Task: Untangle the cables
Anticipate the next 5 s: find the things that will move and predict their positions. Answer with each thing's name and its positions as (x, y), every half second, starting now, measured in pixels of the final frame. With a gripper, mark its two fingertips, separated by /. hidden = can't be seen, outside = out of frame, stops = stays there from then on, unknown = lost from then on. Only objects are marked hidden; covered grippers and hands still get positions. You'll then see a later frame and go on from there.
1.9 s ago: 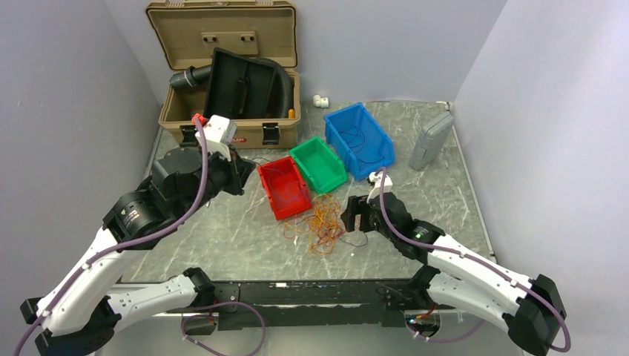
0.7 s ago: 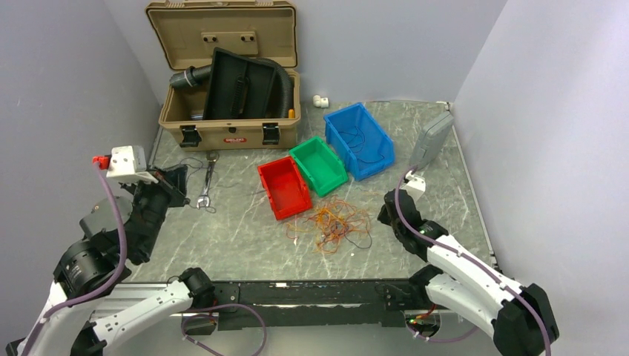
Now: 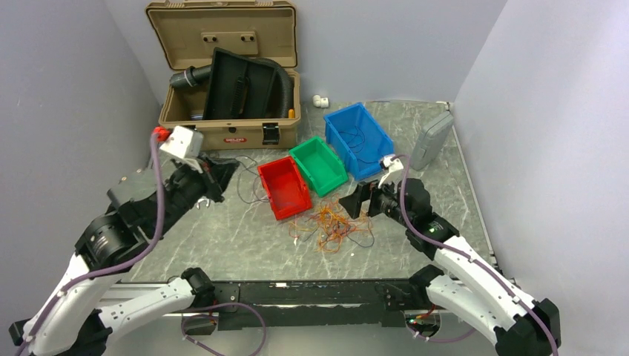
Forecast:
dark purple cable: (252, 182) (280, 228) (295, 225) (306, 205) (348, 123) (363, 111) (364, 132) (362, 147) (362, 148) (359, 146) (358, 144)
robot's left gripper: (239, 160)/(239, 160) (290, 171)/(290, 171) (305, 175)/(305, 175) (281, 166)/(306, 181) (263, 167)/(289, 181) (264, 175)/(291, 189) (266, 176)/(292, 188) (267, 176)/(293, 189) (280, 185)/(305, 198) (292, 210)/(313, 220) (291, 216)/(307, 224)
robot's right gripper: (340, 200)/(362, 191) (322, 199)/(332, 177) (303, 199)/(307, 182) (314, 167)/(314, 166) (353, 85)/(354, 85) (373, 72)/(374, 72) (368, 108)/(369, 108) (353, 129)/(371, 126) (355, 128)/(382, 125) (346, 212)/(368, 207) (346, 211)/(358, 209)

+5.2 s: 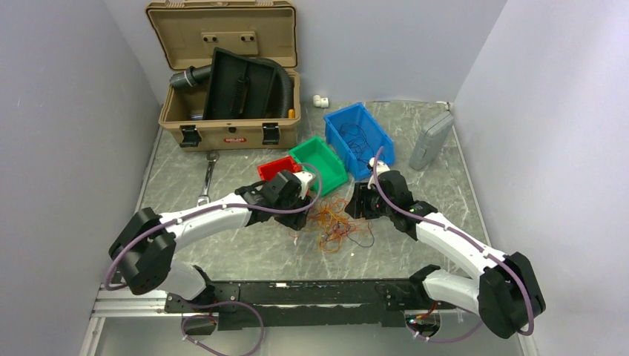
yellow cable: (330, 222) (328, 221) (325, 221) (316, 219) (308, 217) (305, 215) (286, 199) (269, 191) (274, 199) (272, 201) (260, 194)
orange cable: (327, 219) (327, 219) (327, 219) (327, 218) (326, 218) (325, 220) (336, 209) (339, 206) (329, 212) (323, 216) (343, 211)
tangled bundle of cables: (338, 226) (338, 226) (338, 226) (337, 226) (335, 225) (334, 226) (354, 218) (366, 214) (350, 217) (342, 220) (360, 218)
robot's left gripper: (292, 217)/(304, 224) (301, 226)/(301, 226) (297, 224)/(297, 224) (282, 193)/(282, 193) (275, 197)/(275, 197) (277, 194)/(277, 194) (241, 174)/(241, 174) (200, 167)/(200, 167) (227, 168)/(227, 168) (240, 170)/(240, 170) (209, 171)/(209, 171)
robot's right gripper: (346, 209)/(358, 208) (346, 207)/(358, 206) (340, 210)/(362, 208) (366, 205)/(381, 209) (331, 211)/(351, 205) (307, 230)/(329, 218) (340, 218)/(362, 217) (364, 205)/(388, 211) (344, 205)/(367, 201) (309, 220)/(328, 209) (367, 207)/(369, 207)

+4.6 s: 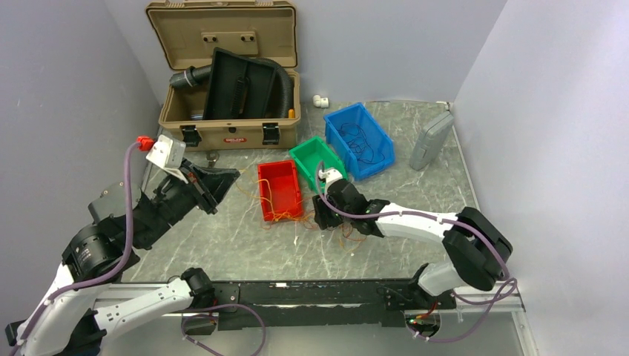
yellow cable: (271, 202) (256, 191) (183, 206) (198, 202) (242, 179) (269, 143) (289, 126) (279, 145) (284, 166) (287, 180) (288, 186)
orange cable: (321, 217) (351, 209) (350, 214) stops
tangled bundle of cables: (340, 221) (368, 216) (374, 218) stops
robot's left gripper: (239, 170)/(239, 170) (198, 173)/(198, 173) (149, 184)/(149, 184) (183, 175)/(183, 175) (209, 151)/(209, 151) (254, 100)/(254, 100) (273, 77)/(273, 77) (263, 107)/(263, 107) (279, 134)/(279, 134) (289, 156)/(289, 156) (290, 182)/(290, 182)
robot's right gripper: (316, 218)/(328, 212) (383, 205)/(386, 206) (414, 207)/(419, 211) (362, 196)/(389, 198) (351, 196)/(377, 195) (354, 193)/(381, 192) (358, 192)/(385, 191) stops

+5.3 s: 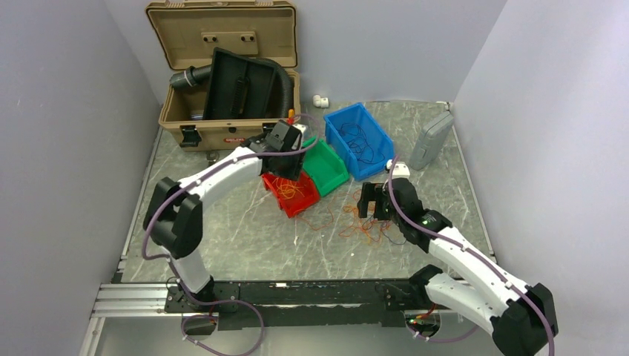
orange cable: (350, 214) (350, 214) (342, 219) (342, 215) (342, 215) (341, 221) (343, 213) (341, 196) (331, 176) (322, 161) (311, 156)
tangled bundle of cables: (374, 222) (374, 224) (365, 228) (366, 225) (366, 226) (364, 229) (361, 228) (362, 228) (365, 227) stops
robot's left gripper: (286, 175)/(298, 178) (280, 169)/(305, 179) (298, 186)/(317, 198) (331, 186)/(345, 198) (343, 189)/(353, 204) (346, 207)/(346, 207) (342, 194)/(342, 194) (339, 181)/(339, 181) (292, 131)/(292, 131) (298, 123)/(298, 123) (284, 121)/(284, 121)
robot's right gripper: (359, 204)/(386, 203) (358, 214)/(385, 216) (338, 232)/(363, 231) (371, 213)/(398, 222) (378, 209)/(405, 219) (371, 209)/(398, 219) (356, 216)/(381, 223) (370, 221)/(393, 235) (393, 211)/(411, 229) (363, 201)/(386, 207) (362, 202)/(385, 210)

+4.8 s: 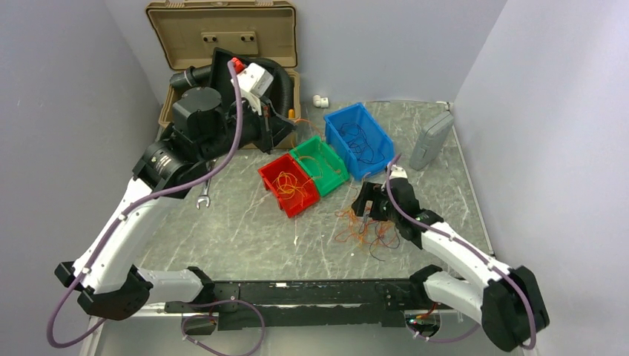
orange cable: (317, 159) (298, 150) (306, 156) (302, 158) (301, 159) (313, 156) (324, 156) (347, 153) (346, 162) (347, 180) (348, 184)
tangled bundle of cables: (368, 229) (372, 225) (378, 221) (377, 222) (372, 223) (363, 221) (337, 222) (335, 220) (351, 219) stops
robot's left gripper: (296, 125)/(296, 125) (241, 114)/(241, 114) (276, 126)/(276, 126) (276, 125)/(276, 125) (269, 121)/(269, 121) (265, 123)/(265, 123) (283, 137)/(283, 137) (297, 141)/(297, 141) (314, 148)/(314, 148) (339, 157)/(339, 157) (346, 161)/(346, 161)
robot's right gripper: (354, 205)/(377, 208) (394, 204)/(410, 222) (392, 191)/(415, 205) (358, 189)/(378, 183) (332, 195)/(345, 184) (342, 177)/(342, 177) (375, 127)/(376, 127) (390, 119)/(391, 119) (367, 159)/(367, 159) (354, 160)/(354, 160) (350, 161)/(350, 161)

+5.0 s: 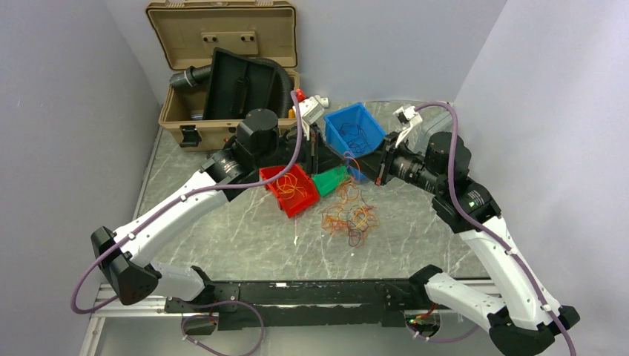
orange cable: (348, 184) (348, 186) (347, 187) (345, 187) (345, 185) (328, 155) (315, 135) (317, 144) (322, 145) (327, 141) (330, 137)
tangled bundle of cables: (350, 218) (350, 218) (349, 219) (346, 222) (346, 223) (357, 224) (367, 225) stops
robot's left gripper: (346, 161)/(346, 161) (350, 165)/(351, 167) (350, 167)/(350, 167) (348, 169)/(348, 169) (349, 168)/(349, 168) (337, 155)/(337, 155) (293, 127)/(293, 127) (309, 131)/(309, 131) (325, 134)/(325, 134) (322, 127)/(322, 127) (328, 117)/(328, 117)
robot's right gripper: (350, 161)/(350, 161) (349, 159)/(349, 159) (348, 161)/(362, 155) (351, 200)/(373, 193) (340, 198)/(361, 193) (364, 210)/(374, 213) (410, 210)/(420, 220) (411, 193)/(436, 211) (409, 189)/(436, 205) stops

